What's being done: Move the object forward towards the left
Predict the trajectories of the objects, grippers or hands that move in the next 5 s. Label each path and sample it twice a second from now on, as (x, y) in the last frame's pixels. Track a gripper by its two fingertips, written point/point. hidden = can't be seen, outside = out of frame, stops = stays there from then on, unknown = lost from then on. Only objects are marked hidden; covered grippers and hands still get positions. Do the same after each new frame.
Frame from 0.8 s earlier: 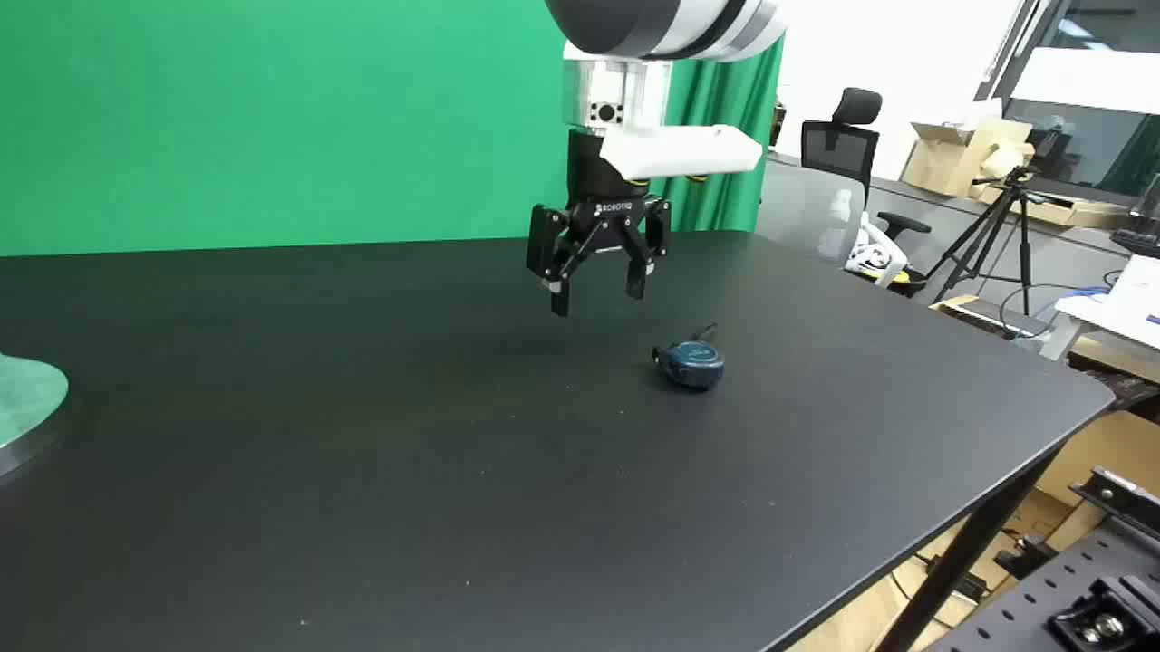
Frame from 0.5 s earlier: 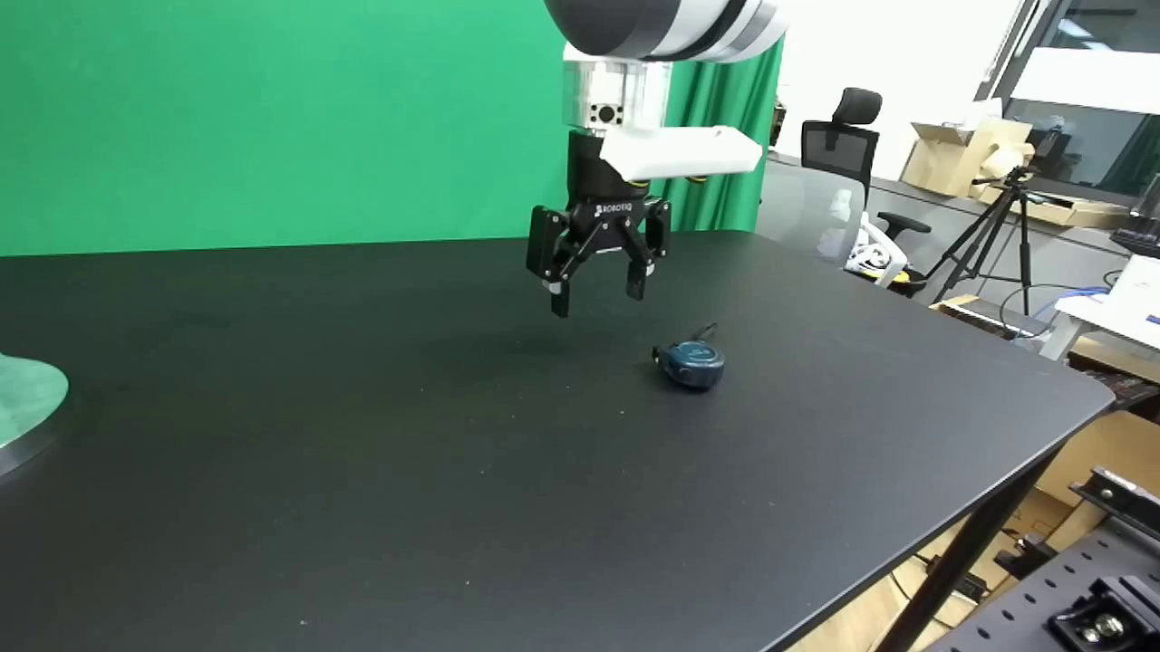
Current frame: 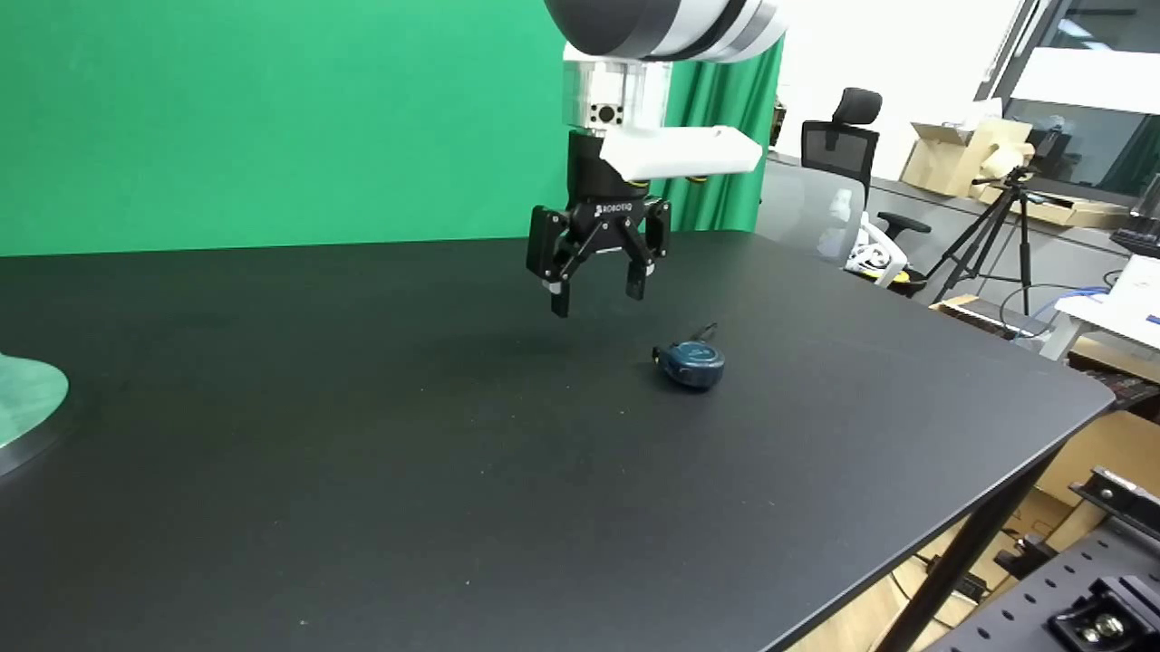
small round dark blue device: (691, 364) (691, 364) (691, 364) (691, 364) (691, 364) (691, 364) (691, 364) (689, 365) (675, 360) (630, 340) (572, 331)
gripper: (630, 296)/(562, 313) (629, 305)/(563, 324) (665, 330)/(601, 353) (711, 324)/(648, 342) (726, 338)/(661, 354) (740, 358)/(672, 371) (728, 359)/(660, 371) (706, 361)/(655, 370) (695, 362)/(648, 371) (639, 334)/(592, 345) (582, 326)/(533, 342)

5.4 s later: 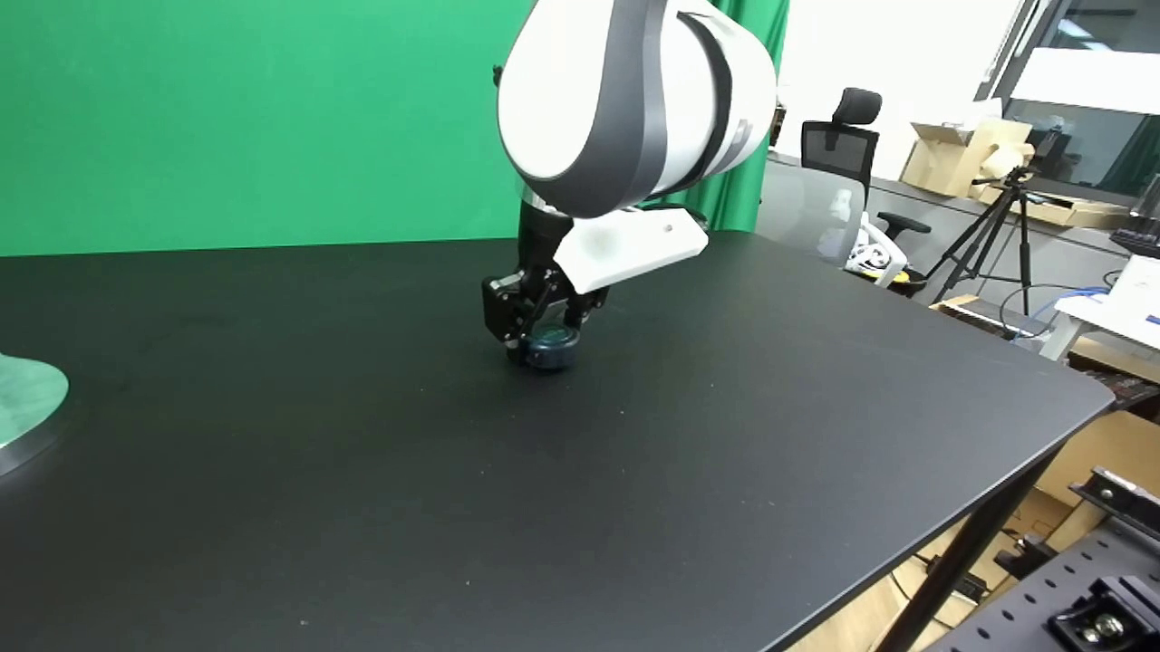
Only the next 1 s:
gripper: (563, 339)/(516, 358) (559, 330)/(498, 355) (562, 316)/(495, 343)

